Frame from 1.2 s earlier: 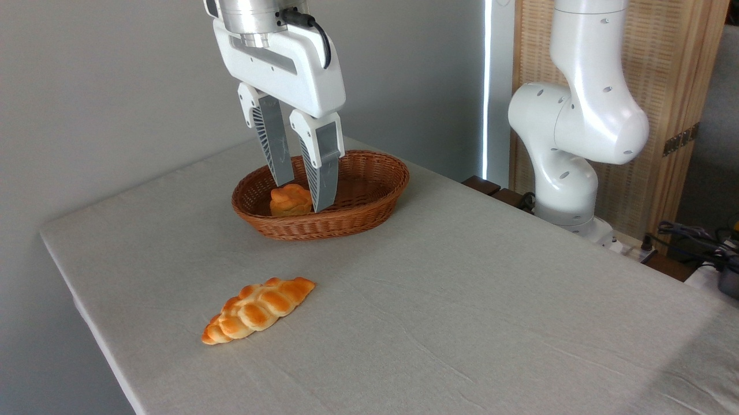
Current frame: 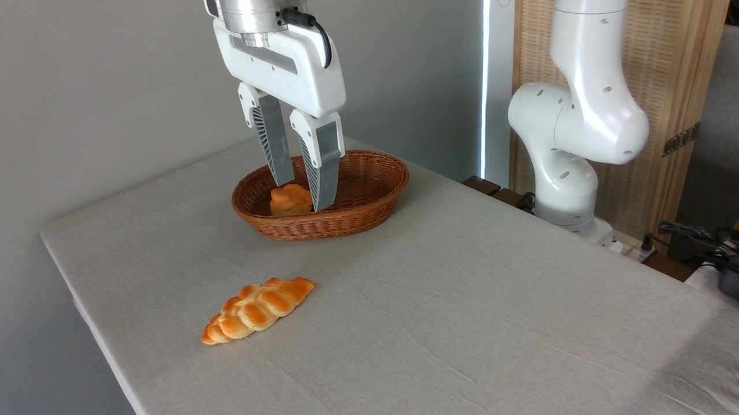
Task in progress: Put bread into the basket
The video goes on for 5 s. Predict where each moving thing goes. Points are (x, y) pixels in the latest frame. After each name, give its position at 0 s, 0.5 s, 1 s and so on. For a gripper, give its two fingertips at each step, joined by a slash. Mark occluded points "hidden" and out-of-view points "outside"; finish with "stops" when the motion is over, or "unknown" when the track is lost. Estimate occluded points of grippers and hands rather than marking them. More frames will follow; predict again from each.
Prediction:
long braided bread: (259, 309) (259, 309) (259, 309) (259, 309) (259, 309) (249, 298) (265, 259) (322, 179) (333, 190) (336, 199) (336, 199)
robot gripper: (284, 186)/(320, 212) (263, 187)/(300, 212) (249, 237)/(282, 263) (255, 282)/(284, 309) (254, 292)/(281, 318) (248, 281)/(268, 299) (269, 244)/(281, 256) (328, 168)/(335, 175) (328, 171)/(335, 182) (320, 167)/(329, 183) (261, 143)/(289, 170)

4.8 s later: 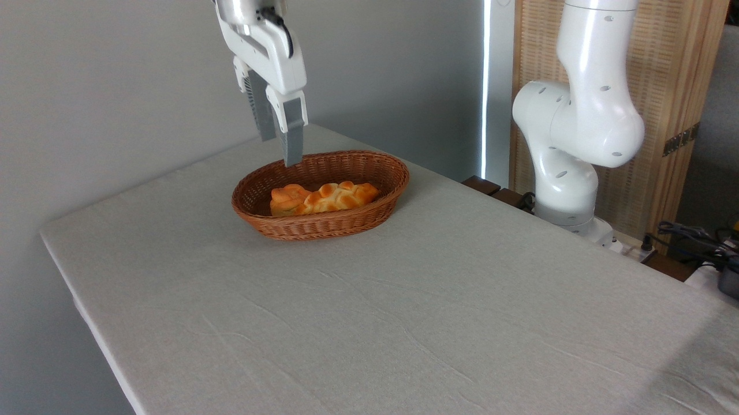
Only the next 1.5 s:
robot gripper: (267, 141)/(291, 166) (253, 148)/(285, 176) (255, 166)/(293, 194) (268, 178)/(305, 204)

